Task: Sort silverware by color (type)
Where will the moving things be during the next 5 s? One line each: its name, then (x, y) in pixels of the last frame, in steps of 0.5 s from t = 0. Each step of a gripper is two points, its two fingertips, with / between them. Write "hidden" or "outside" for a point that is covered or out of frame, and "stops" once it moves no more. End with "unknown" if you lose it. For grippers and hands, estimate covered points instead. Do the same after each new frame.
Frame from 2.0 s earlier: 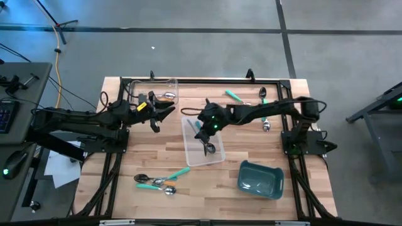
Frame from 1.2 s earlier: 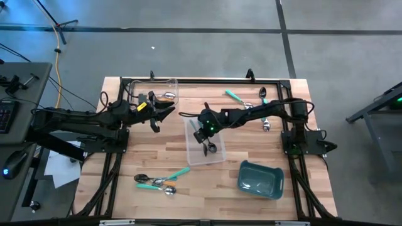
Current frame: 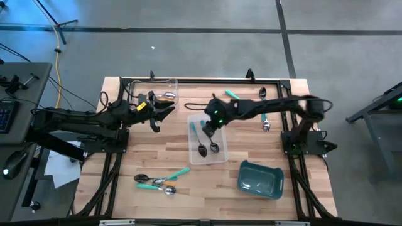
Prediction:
robot's right gripper: (204, 130)/(206, 128) (222, 127)/(223, 124) (218, 117)/(218, 114) stops

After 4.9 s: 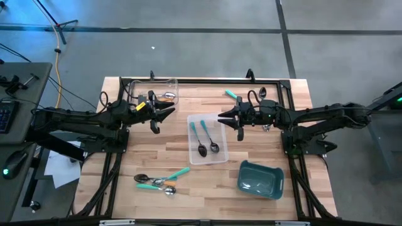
robot's left gripper: (175, 104)/(175, 108) (175, 104)/(176, 109) (175, 106)/(176, 110) (175, 105)/(176, 110) (176, 107)/(176, 111) (172, 122)/(172, 127) (171, 156)/(171, 165) (180, 170)/(183, 179) (177, 171)/(180, 179) (178, 165)/(181, 173) (177, 167)/(179, 176)
robot's right gripper: (218, 120)/(218, 116) (218, 119)/(218, 115) (218, 119)/(218, 115) (218, 117)/(218, 117) (218, 118)/(218, 118) (218, 118)/(218, 118) (227, 112)/(227, 112) (229, 120)/(229, 120) stops

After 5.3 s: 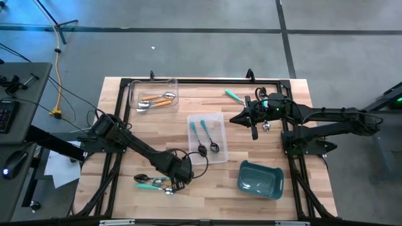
mint-handled spoon: (171, 176) (171, 174) (171, 167) (172, 151) (177, 125) (179, 112) (181, 110) (189, 111) (193, 112) (193, 113) (202, 111)
blue-handled spoon: (155, 178) (156, 175) (156, 170) stops
orange-handled spoon: (156, 181) (156, 177) (156, 173) stops
robot's left gripper: (177, 167)/(179, 175) (179, 171)/(179, 172) (176, 170)/(176, 172) (178, 133)/(179, 135) (180, 110)/(181, 112) (181, 108)/(181, 110) (181, 104)/(181, 106) (194, 105)/(194, 107) (197, 107)/(196, 109) (197, 106)/(196, 111) (192, 102)/(192, 108)
robot's right gripper: (230, 120)/(230, 120) (230, 120)/(230, 120) (230, 120)/(230, 120) (230, 119)/(230, 119) (229, 117)/(229, 117) (229, 112)/(229, 112) (223, 112)/(223, 111) (198, 118)/(198, 109) (192, 118)/(192, 112) (192, 117)/(192, 116) (195, 115)/(195, 114)

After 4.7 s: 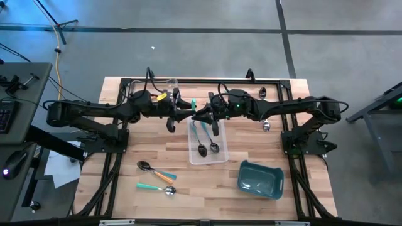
mint-handled spoon: (193, 113) (208, 110) (228, 109) (232, 109) (232, 109) (235, 122) (247, 157) (260, 178) (263, 180) (260, 180) (258, 181)
robot's left gripper: (197, 106)/(196, 111) (186, 106)/(186, 113) (175, 107)/(175, 113) (175, 109)/(175, 114) stops
robot's right gripper: (192, 118)/(192, 117) (201, 112)/(201, 111) (228, 112)/(228, 111) (230, 112)/(231, 111) (230, 112)/(231, 111) (230, 117)/(231, 116) (246, 159)/(246, 158) (260, 181)/(261, 180) (262, 181)/(263, 180) (258, 182)/(259, 181) (257, 182)/(258, 179)

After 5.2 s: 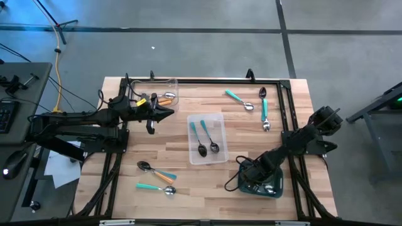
robot's right gripper: (256, 181)/(258, 179) (256, 181)/(258, 179) (255, 183)/(259, 177) (255, 183)/(259, 177) (260, 176)/(263, 169) (255, 155)/(257, 147) (239, 149)/(241, 141) (218, 123)/(220, 115) (215, 106)/(215, 98) (213, 105)/(213, 101) (217, 103)/(217, 103)

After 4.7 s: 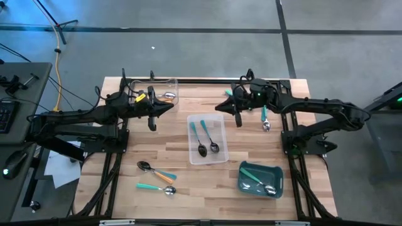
blue-handled spoon: (156, 171) (156, 171) (156, 171) (156, 171) (156, 171) (156, 171) (156, 171) (156, 171) (156, 170) (157, 167) (157, 163)
robot's left gripper: (174, 105)/(174, 105) (174, 105)/(174, 105) (174, 105)/(174, 105) (174, 107)/(174, 108) (162, 131)/(161, 137) (158, 157)/(157, 162) (158, 162)/(157, 168) (157, 165)/(155, 171) (158, 166)/(157, 172) (159, 162)/(158, 168) (160, 157)/(159, 163)

